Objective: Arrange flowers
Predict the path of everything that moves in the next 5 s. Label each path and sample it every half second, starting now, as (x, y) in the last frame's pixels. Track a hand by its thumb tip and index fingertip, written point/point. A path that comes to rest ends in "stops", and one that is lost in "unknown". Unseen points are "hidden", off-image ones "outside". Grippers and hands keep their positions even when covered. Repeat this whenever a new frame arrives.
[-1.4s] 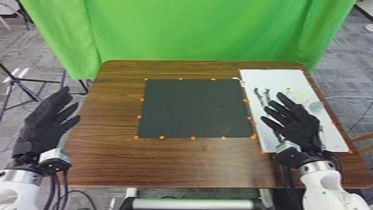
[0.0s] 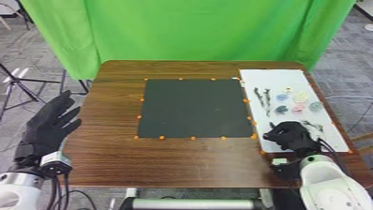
straight green leafy stem: (277, 134) (277, 134) (277, 134) (277, 134) (270, 130) (233, 103) (206, 106) (180, 116) (164, 123) stops
left robot hand: (80, 121)/(80, 107) (80, 121)/(80, 108) (80, 121)/(80, 108) (80, 121)/(80, 108) (77, 122)/(77, 108) (65, 125)/(65, 111) (67, 125)/(67, 111) (72, 124)/(72, 110) (76, 123)/(77, 109) (79, 122)/(80, 109) (83, 122)/(84, 109)
right robot hand: (263, 136)/(272, 132) (269, 139)/(279, 134) (274, 141)/(287, 135) (275, 142)/(285, 137) (266, 137)/(272, 133) (231, 110)/(237, 106) (204, 114)/(209, 110) (178, 125)/(182, 121) (162, 132)/(166, 128) stops

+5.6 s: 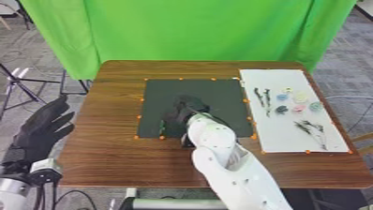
branched yellow-green sprig: (312, 132) hidden hidden (312, 132) (316, 130) (311, 115) (238, 97) (201, 111) (190, 120) stops
left robot hand: (73, 126)/(74, 113) (70, 130)/(70, 116) (68, 130)/(69, 116) (67, 131)/(68, 117) (67, 132)/(68, 118) (67, 132)/(68, 118) (68, 131)/(69, 117) (71, 131)/(72, 117) stops
right robot hand: (161, 117)/(176, 110) (270, 104)/(288, 97) (295, 124)/(308, 118) (320, 144)/(328, 140) (313, 141)/(321, 138) (307, 127)/(315, 123) (237, 112)/(244, 108) (200, 124)/(205, 119) (187, 132)/(193, 127) (187, 131)/(194, 125) (187, 130)/(197, 123)

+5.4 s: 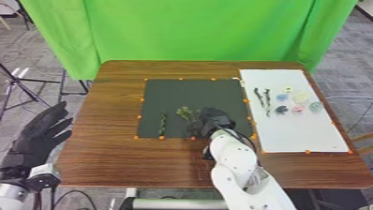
forked dark green stem: (264, 101) (264, 101) (264, 101) (264, 101) (264, 101) (265, 101) (265, 103) (265, 104) (265, 104) (264, 104) (254, 105)
right robot hand: (187, 129)/(199, 122) (210, 110)/(230, 103) (241, 108)/(255, 98) (256, 104)/(268, 94) (261, 102)/(272, 92) (261, 102)/(269, 94) (257, 105)/(263, 98) (254, 104)/(265, 96) (254, 106)/(265, 97) (255, 107)/(261, 101) (247, 109)/(253, 103)

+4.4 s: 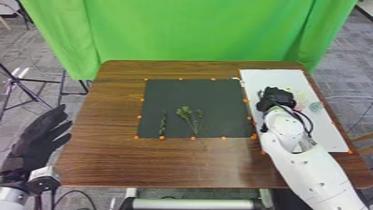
forked dark green stem: (265, 104) (258, 104) (240, 107) (228, 119) (224, 122) (222, 122) (218, 122) stops
right robot hand: (256, 107)/(263, 100) (250, 110)/(256, 104) (234, 107)/(240, 102) (223, 126)/(228, 121) (218, 128)/(225, 123) (216, 128)/(224, 122) (218, 127)/(227, 119) (233, 118)/(244, 106) (261, 110)/(273, 92) (269, 113)/(279, 99) (255, 108)/(261, 99)

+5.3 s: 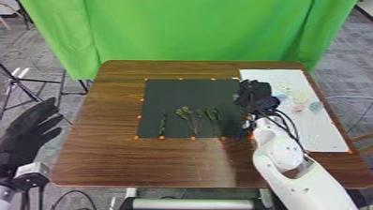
dark blue flower: (238, 98) (156, 103) hidden hidden hidden hidden hidden (154, 126) stops
left robot hand: (61, 130)/(62, 116) (58, 119)/(59, 106) (63, 117)/(64, 104) (68, 116)/(69, 103) (68, 117)/(69, 104) (68, 118)/(69, 105) (64, 123)/(65, 110) (60, 128)/(61, 114) stops
right robot hand: (235, 101)/(241, 93) (155, 107)/(154, 96) (143, 119)/(139, 107) (142, 124)/(138, 112) (143, 124)/(140, 111) (144, 124)/(142, 108) (193, 107)/(196, 90) (243, 89)/(251, 72) (279, 100)/(290, 84) (289, 114)/(298, 98) (292, 116)/(300, 102)

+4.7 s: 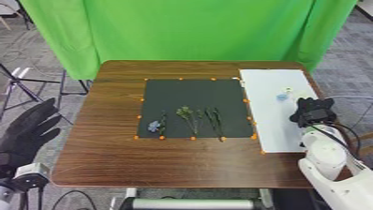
pink flower: hidden hidden hidden hidden hidden hidden hidden (223, 91) (173, 89) hidden hidden
left robot hand: (60, 130)/(61, 116) (60, 131)/(61, 116) (61, 131)/(62, 116) (61, 131)/(62, 117) (61, 131)/(62, 117) (61, 131)/(62, 117) (62, 129)/(62, 115) (63, 127)/(64, 113) (68, 121)/(70, 108) (78, 114)/(80, 101) (80, 114)/(82, 101)
right robot hand: (290, 118)/(300, 103) (294, 115)/(300, 102) (285, 105)/(293, 91) (287, 107)/(295, 91) (294, 116)/(301, 102) (298, 120)/(305, 108) (262, 106)/(266, 95) (221, 95)/(222, 84) (169, 95)/(167, 83) (157, 102)/(153, 90) (159, 103)/(155, 90)

